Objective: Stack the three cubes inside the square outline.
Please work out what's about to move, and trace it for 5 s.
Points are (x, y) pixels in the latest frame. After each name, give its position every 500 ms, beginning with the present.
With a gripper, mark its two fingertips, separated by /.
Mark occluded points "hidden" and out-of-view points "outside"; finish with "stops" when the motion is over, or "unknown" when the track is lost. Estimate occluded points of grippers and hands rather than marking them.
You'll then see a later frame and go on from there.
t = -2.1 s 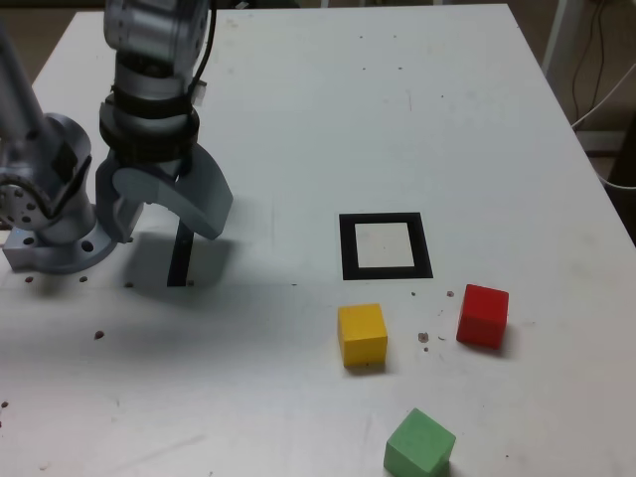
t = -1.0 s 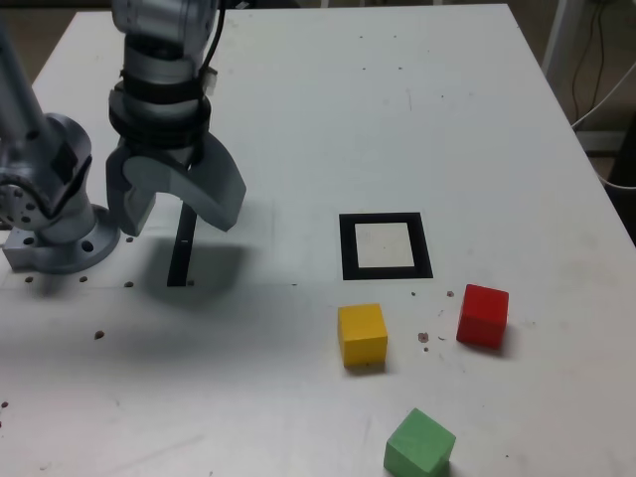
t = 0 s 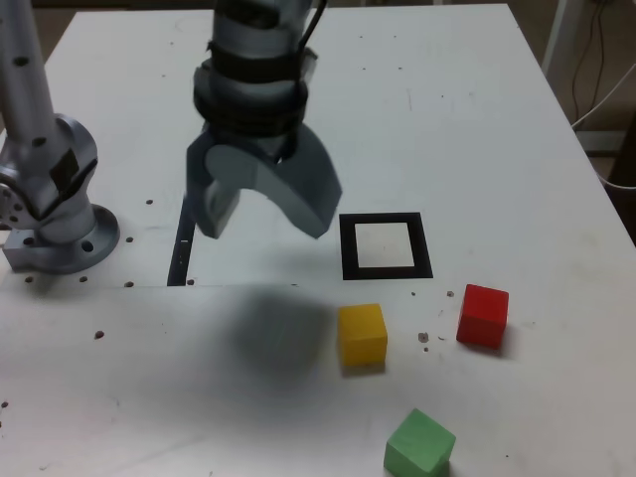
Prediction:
red cube: (483, 317) (483, 317) (483, 317) (483, 317) (483, 317) (483, 317) (483, 317) (471, 301) (460, 285) (446, 268) (422, 246)
gripper: (321, 257)/(227, 225) (391, 273)/(292, 237) (456, 297)/(354, 259) (513, 322)/(406, 284) (525, 334)/(424, 296) (537, 352)/(442, 315) (503, 346)/(447, 323) (487, 337)/(450, 322) (488, 336)/(451, 321) (461, 287)/(422, 274) (405, 221)/(368, 211)

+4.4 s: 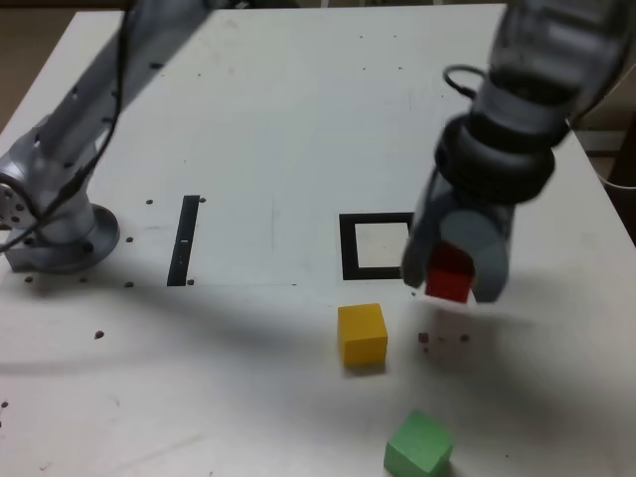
red cube: (450, 272) (427, 251) (404, 229) (381, 208) (385, 227) (383, 234) (383, 234) (383, 234) (383, 234) hidden hidden
gripper: (470, 298)/(431, 284) (418, 234)/(380, 223) (385, 207)/(350, 200) (397, 226)/(362, 219) (401, 246)/(367, 239) (438, 259)/(359, 241) (437, 243)/(354, 228) (428, 221)/(340, 207) (423, 275)/(327, 250) (418, 344)/(317, 311) (404, 331)/(304, 312)

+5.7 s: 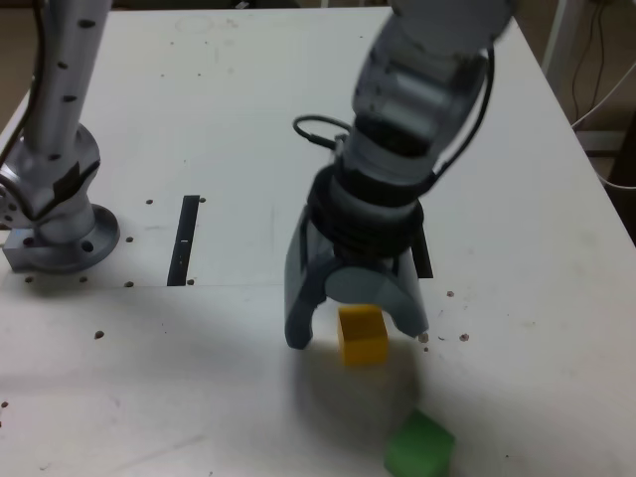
yellow cube: (362, 335) (362, 335) (362, 335) (361, 335) (355, 324) (344, 268) (346, 217) (359, 192) (375, 197) (384, 203) (383, 203)
gripper: (397, 344)/(301, 328) (399, 365)/(315, 348) (367, 357)/(331, 351) (367, 356)/(334, 350) (363, 353)/(330, 346) (357, 292)/(322, 286) (362, 230)/(328, 223) (374, 214)/(342, 205) (393, 215)/(362, 206) (398, 226)/(367, 217) (395, 224)/(365, 215)

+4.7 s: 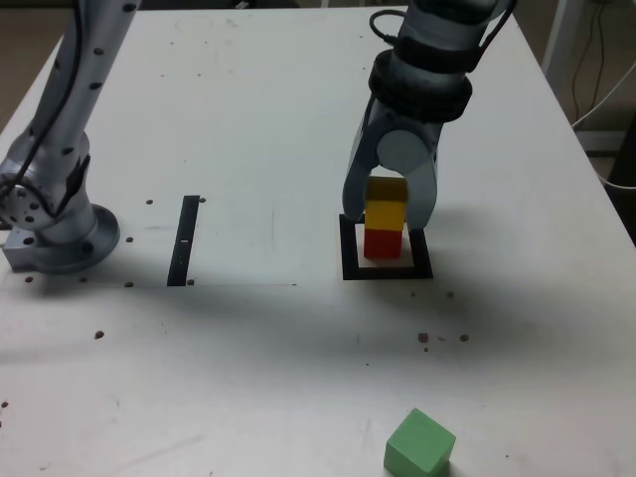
gripper: (397, 225)/(367, 216) (404, 228)/(364, 216) (440, 241)/(360, 215) (442, 208)/(353, 186) (437, 192)/(345, 171) (456, 283)/(352, 248) (481, 384)/(365, 334) (494, 436)/(376, 379) (487, 460)/(375, 386) (478, 463)/(379, 373) outside/(381, 405)

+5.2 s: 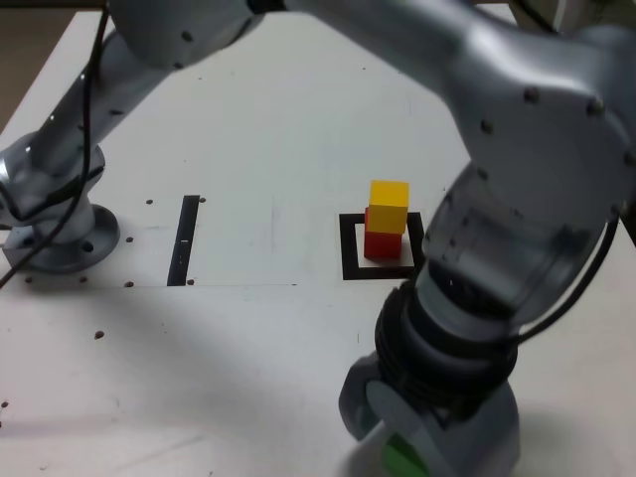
green cube: (419, 447) (419, 447) (412, 445) (404, 428) (402, 354) (391, 274) (379, 194) (376, 158) (381, 160) (385, 170) (386, 175)
gripper: outside/(379, 424) outside/(381, 443) (411, 474)/(381, 445) (410, 474)/(379, 444) (415, 373)/(382, 349) (406, 251)/(371, 237) (395, 197)/(361, 190) (389, 180)/(355, 175) (393, 185)/(361, 179) (396, 196)/(365, 189) (448, 208)/(362, 186)

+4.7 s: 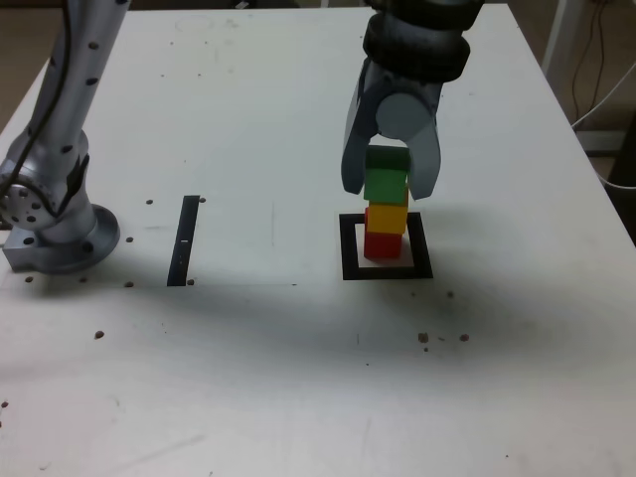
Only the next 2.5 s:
gripper: (398, 198)/(366, 190) (450, 208)/(361, 186) (453, 196)/(360, 175) (446, 167)/(348, 150) (342, 162)/(247, 142) (263, 202)/(172, 184)

